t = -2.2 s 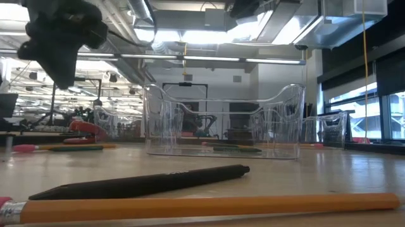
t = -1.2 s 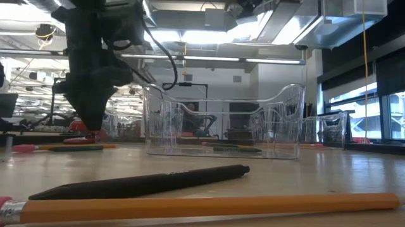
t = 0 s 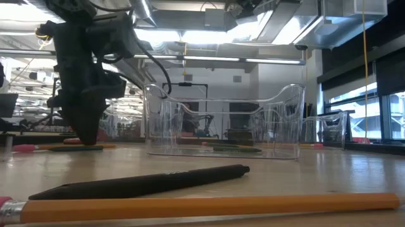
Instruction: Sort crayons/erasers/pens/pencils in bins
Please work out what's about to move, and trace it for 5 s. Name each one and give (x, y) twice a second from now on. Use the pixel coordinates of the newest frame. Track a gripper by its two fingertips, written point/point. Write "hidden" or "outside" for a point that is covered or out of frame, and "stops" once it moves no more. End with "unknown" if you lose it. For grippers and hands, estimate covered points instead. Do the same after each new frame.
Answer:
dark green pen: (76, 149) (75, 149) (75, 149) (102, 104) (130, 72) (159, 95) (189, 118) (202, 138) (207, 151) stops
robot's left gripper: (88, 144)/(92, 145) (84, 150)/(87, 151) (85, 150)/(85, 150) (108, 117)/(108, 117) (152, 58)/(152, 58) (197, 90)/(197, 90) (201, 124)/(201, 124) (207, 121)/(208, 120) (203, 80)/(205, 77) (139, 48)/(141, 45) (51, 67)/(54, 66)
robot's right gripper: outside/(236, 1) outside/(236, 1) outside/(236, 1) outside/(237, 2) outside/(237, 2) outside/(237, 2) outside/(237, 2) outside/(237, 2) outside/(239, 3) outside outside

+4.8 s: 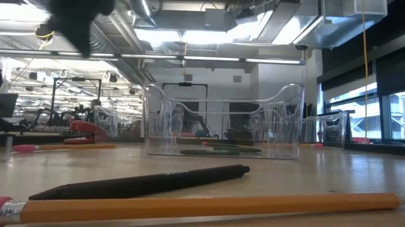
black pen: (140, 184) (140, 184) (140, 184) (140, 184) (140, 184) (140, 184) (140, 184) (139, 184) (137, 184) (124, 179) (110, 173)
robot's left gripper: (85, 58)/(87, 56) (22, 95)/(25, 94) (29, 107)/(33, 106) (31, 107)/(33, 105) (32, 107)/(34, 106) (32, 107)/(32, 105) (31, 107)/(32, 105) (27, 106)/(27, 104) stops
robot's right gripper: outside outside outside outside/(218, 7) (224, 57)/(209, 65) (240, 111)/(219, 117) (237, 160)/(214, 159) (228, 183)/(207, 178) (224, 184)/(209, 181) (214, 181)/(213, 181) (182, 171)/(182, 171)

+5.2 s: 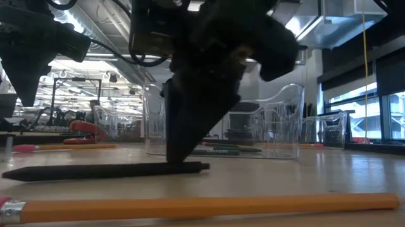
robot's left gripper: (28, 106)/(28, 104) (27, 105)/(27, 103) (22, 100)/(21, 97) (61, 67)/(58, 61) (77, 55)/(73, 47) (76, 55)/(73, 47) (103, 7)/(102, 3) (111, 12)/(110, 9) (107, 18)/(104, 7) (92, 90)/(83, 84) (82, 142)/(71, 141)
robot's right gripper: (170, 162)/(170, 162) (155, 145)/(155, 145) (151, 122)/(151, 122) (164, 45)/(164, 45) outside outside outside outside stops

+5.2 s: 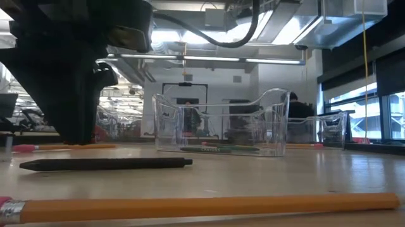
black pen: (106, 164) (108, 164) (110, 163) (111, 163) (113, 163) (116, 146) (121, 105) (127, 64) (138, 55) (139, 72) (141, 94)
robot's left gripper: (86, 143)/(77, 143) (88, 161)/(80, 163) (94, 159)/(87, 162) (90, 175)/(83, 180) (90, 178)/(88, 179) (87, 172)/(86, 172) (88, 117)/(88, 117) (108, 55)/(108, 54) (131, 55)/(131, 55) (134, 76)/(134, 76) (141, 93)/(141, 93)

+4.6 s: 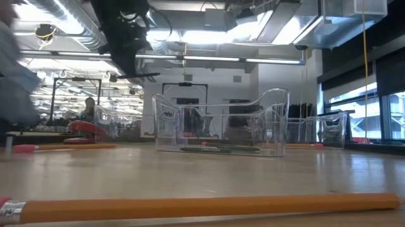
black pen: (139, 76) (142, 99) (140, 121) (140, 129) (139, 139) stops
robot's left gripper: (133, 76)/(133, 76) (141, 99)/(141, 99) (139, 121)/(139, 121) (141, 129)/(142, 129) (139, 126)/(142, 127) (121, 82)/(125, 81) (79, 62)/(85, 59) (59, 58)/(66, 55) (19, 46)/(25, 41) (23, 45)/(26, 40) (40, 35)/(39, 26)

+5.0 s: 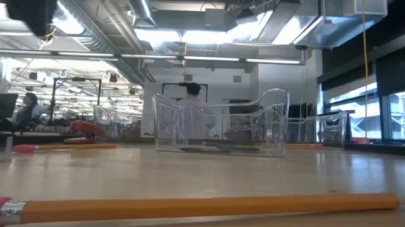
robot's left gripper: (40, 35)/(39, 26) (87, 25)/(83, 17) (86, 26)/(81, 18) (92, 29)/(88, 21) (99, 31)/(96, 25) stops

